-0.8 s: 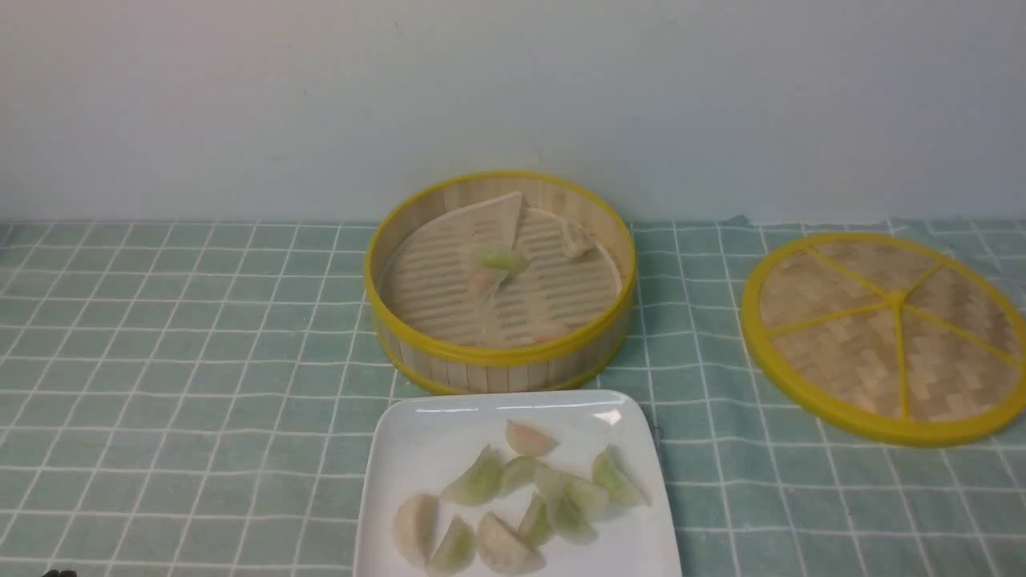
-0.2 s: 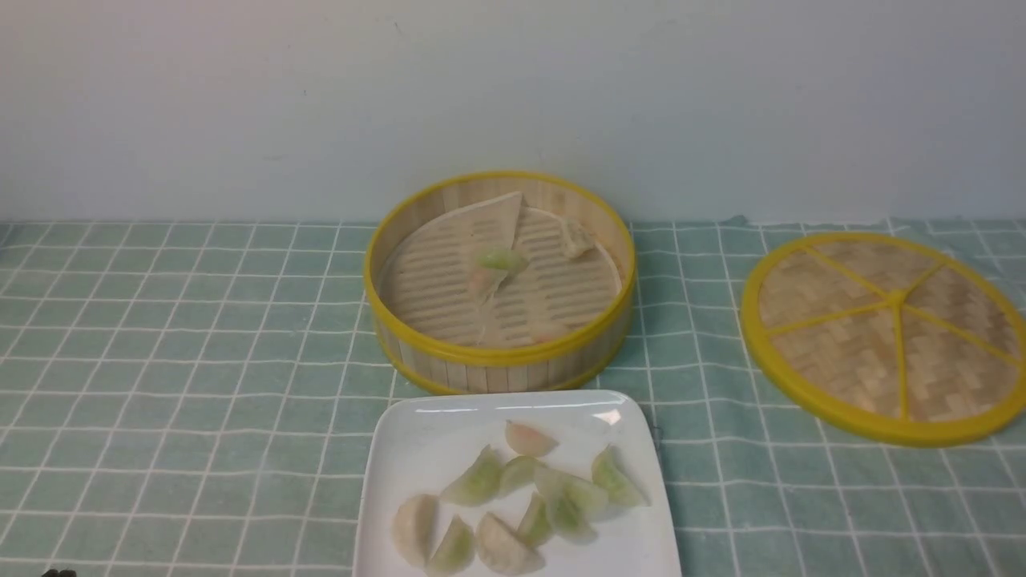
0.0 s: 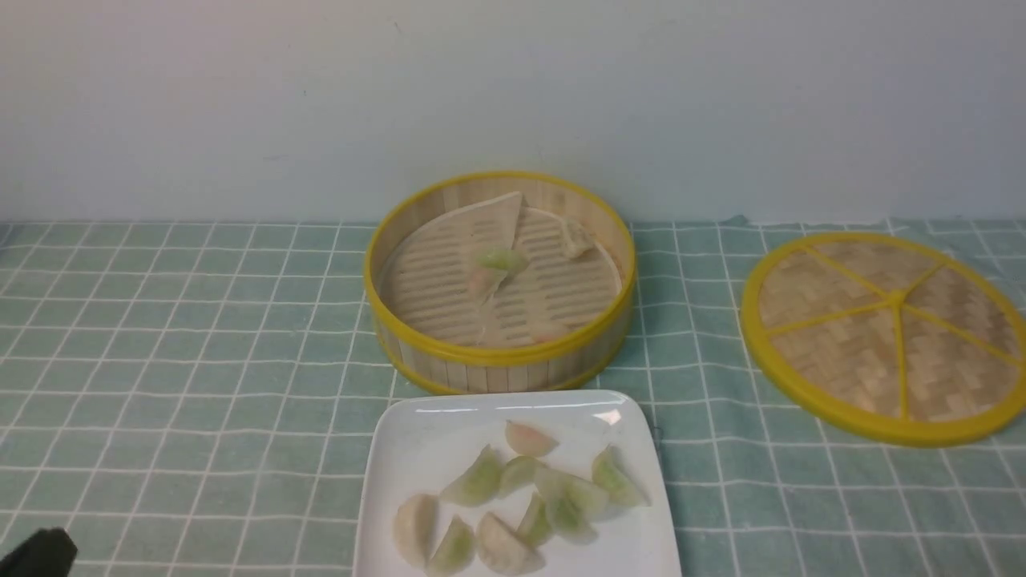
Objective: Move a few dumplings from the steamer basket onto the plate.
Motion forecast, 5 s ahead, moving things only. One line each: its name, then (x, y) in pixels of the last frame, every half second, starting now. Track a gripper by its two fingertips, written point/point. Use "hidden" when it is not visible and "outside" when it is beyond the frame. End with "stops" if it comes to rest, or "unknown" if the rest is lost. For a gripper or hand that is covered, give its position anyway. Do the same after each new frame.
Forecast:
pink dumpling: (484, 279) (484, 279) (484, 279) (484, 279) (484, 279) hidden hidden (433, 445) (431, 459) (430, 470) (430, 470)
robot's left gripper: (72, 559)/(72, 559) outside (285, 315)/(285, 315) (449, 259)/(449, 259) (473, 264)/(508, 284) (477, 273)/(492, 281) (432, 283)/(451, 292) (435, 426)/(457, 439) (477, 200)/(524, 215) (482, 219)/(517, 239) (498, 243)/(533, 269)

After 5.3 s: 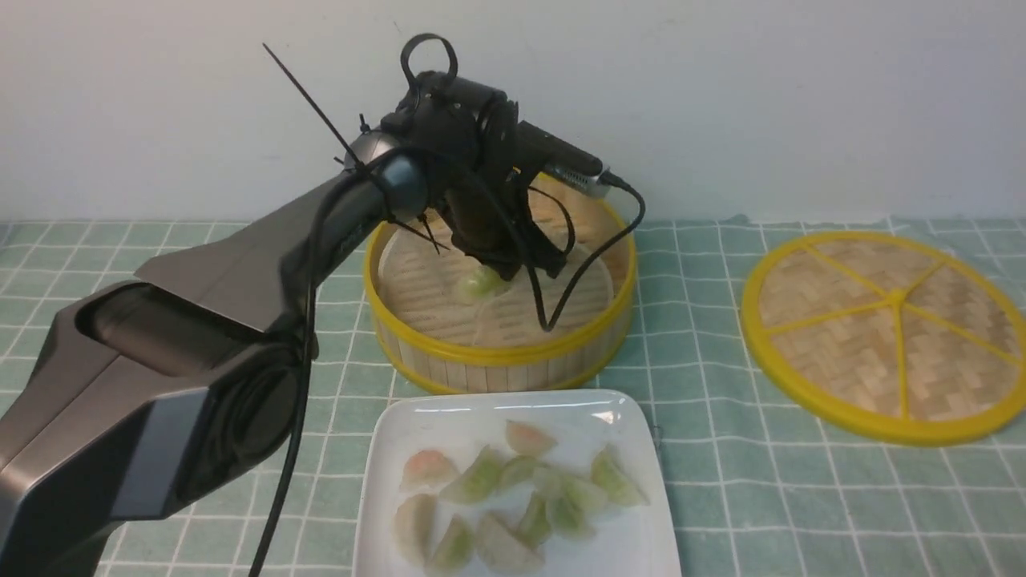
green dumpling: (481, 284) (478, 188) hidden hidden hidden hidden hidden hidden hidden hidden hidden
robot's left gripper: (497, 260)/(508, 267) (502, 163)/(515, 169) (490, 226)/(505, 233) (481, 512)/(495, 520) (478, 534)/(526, 561) (406, 341)/(406, 341) (233, 399)/(233, 399) (123, 453)/(123, 453) outside outside outside

